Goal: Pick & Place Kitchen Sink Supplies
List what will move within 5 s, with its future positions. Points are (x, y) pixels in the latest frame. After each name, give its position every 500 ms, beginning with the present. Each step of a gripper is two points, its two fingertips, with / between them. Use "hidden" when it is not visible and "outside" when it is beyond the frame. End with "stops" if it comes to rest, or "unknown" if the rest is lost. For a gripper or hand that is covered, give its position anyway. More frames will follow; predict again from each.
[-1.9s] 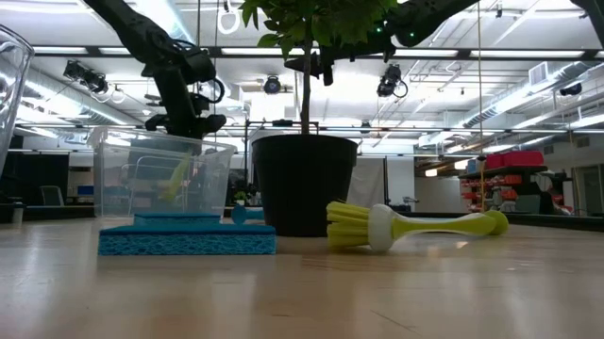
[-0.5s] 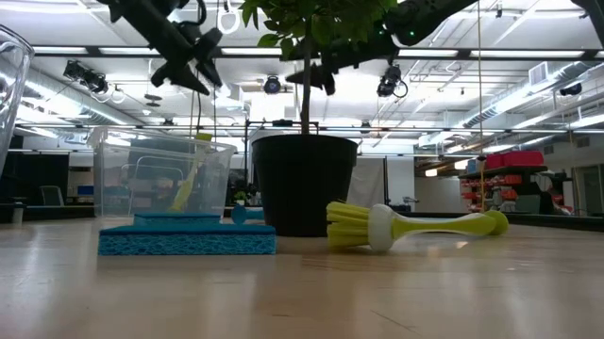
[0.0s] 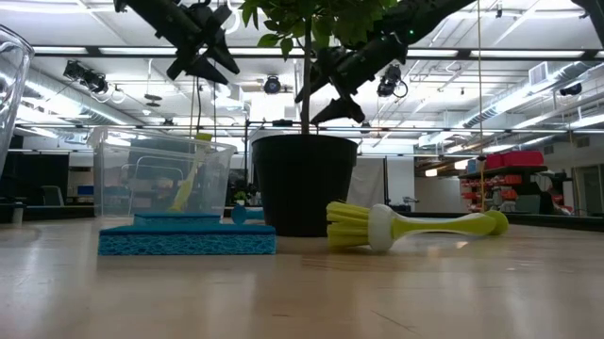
blue dish brush: (270, 215) (270, 215) (270, 215) (270, 215) (270, 215) (270, 215) (272, 215) (273, 215) (277, 200) (276, 171) (266, 129)
robot's left gripper: (228, 84)/(239, 74) (236, 79)/(247, 67) (248, 121)/(261, 112) (255, 153)/(269, 147) (256, 183)/(270, 184) (254, 203)/(269, 204) (255, 219)/(270, 220) (257, 223)/(266, 224) (269, 211)/(275, 211) (260, 183)/(265, 185) (252, 133)/(257, 134)
robot's right gripper: (296, 101)/(311, 121) (296, 101)/(311, 121) (305, 74)/(317, 97) (339, 0)/(345, 27) outside/(352, 21) outside/(353, 26) stops

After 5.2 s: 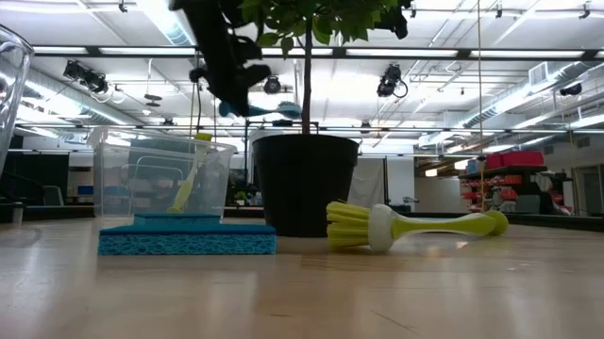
blue dish brush: (261, 110) (217, 108) (195, 121) (188, 142) (188, 165) (186, 175) stops
robot's left gripper: (240, 115)/(245, 116) (191, 100)/(196, 102) (171, 130)/(176, 134) (172, 141)/(178, 144) (172, 144)/(180, 146) (171, 146)/(179, 149) (168, 127)/(182, 131) (183, 92)/(195, 87) (198, 77)/(207, 67) (202, 68)/(211, 56) (202, 66)/(210, 54)
robot's right gripper: (346, 1)/(353, 26) (346, 1)/(353, 26) (345, 1)/(352, 25) (346, 1)/(352, 26) (346, 1)/(352, 26) (346, 1)/(352, 26) (346, 1)/(352, 26) (358, 19)/(363, 41) (384, 40)/(385, 60) (389, 81)/(389, 101) (437, 96)/(429, 114)

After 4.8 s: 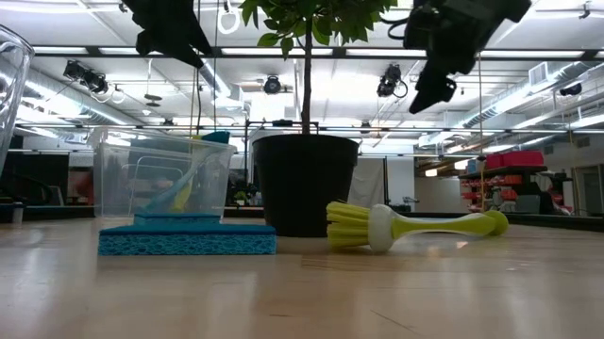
robot's right gripper: (419, 91)/(414, 112) (440, 111)/(430, 124) (446, 175)/(434, 177) (442, 201)/(432, 198) (442, 207)/(432, 205) (440, 217)/(429, 216) (440, 218)/(434, 217) (440, 219)/(437, 218) (437, 215)/(432, 216) (428, 207)/(421, 208) (430, 217)/(423, 219)

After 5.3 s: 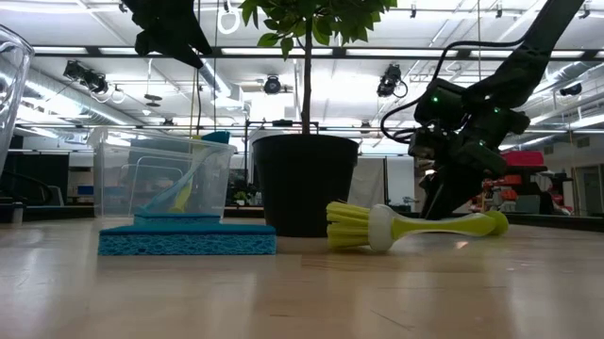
blue sponge: (436, 224) (434, 213) (438, 189) (470, 115) (515, 47) hidden hidden hidden hidden hidden hidden
robot's right gripper: (432, 223)/(425, 226) (422, 220)/(421, 220) (412, 187)/(412, 187) (441, 115)/(441, 115) (498, 43)/(498, 43) outside outside outside outside outside outside

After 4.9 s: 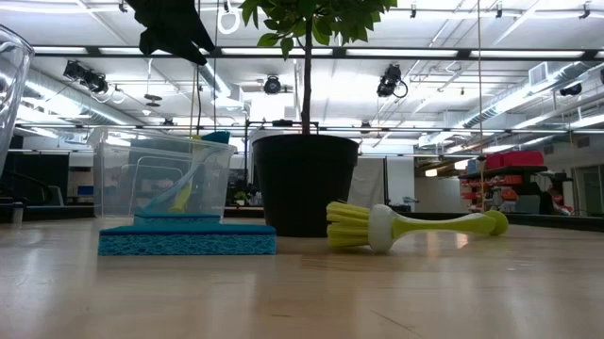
robot's left gripper: (206, 64)/(213, 51) (213, 56)/(217, 43) (208, 92)/(215, 82) (202, 119)/(210, 111) (179, 150)/(188, 148) (175, 174)/(186, 174) (162, 201)/(168, 208) (166, 202)/(171, 210) (166, 212)/(169, 219) (169, 217)/(169, 217) (174, 202)/(174, 202)
robot's right gripper: outside outside outside (505, 91)/(489, 105) (463, 93)/(455, 106) (453, 87)/(446, 103) (445, 92)/(441, 106) (442, 94)/(438, 108) (440, 93)/(437, 107) (435, 91)/(432, 104) (432, 88)/(430, 102)

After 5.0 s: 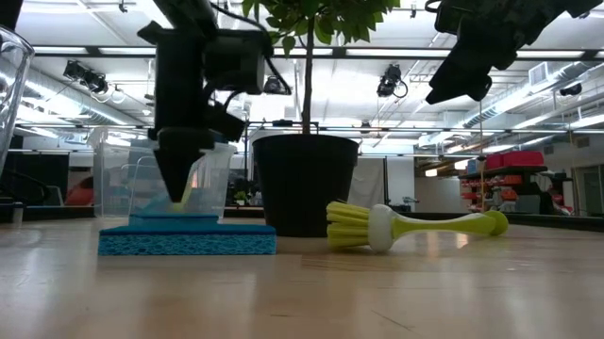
blue sponge: (174, 222) (174, 222) (174, 222) (174, 222) (174, 222) (174, 222) (182, 215) (201, 198) (220, 181) (200, 160) (169, 136)
robot's left gripper: (174, 202)/(174, 202) (183, 186)/(183, 186) (183, 183)/(187, 189) (167, 206)/(171, 219) (161, 214)/(163, 225) (162, 218)/(163, 222) (161, 212)/(161, 212) (197, 173)/(197, 173) (215, 168)/(215, 168) (191, 164)/(191, 164) (159, 123)/(159, 123)
robot's right gripper: (432, 88)/(430, 102) (432, 88)/(430, 102) (432, 88)/(429, 102) (432, 88)/(430, 102) (433, 88)/(430, 102) (433, 87)/(430, 102) (433, 87)/(430, 102) (429, 87)/(427, 100) (422, 88)/(419, 97) stops

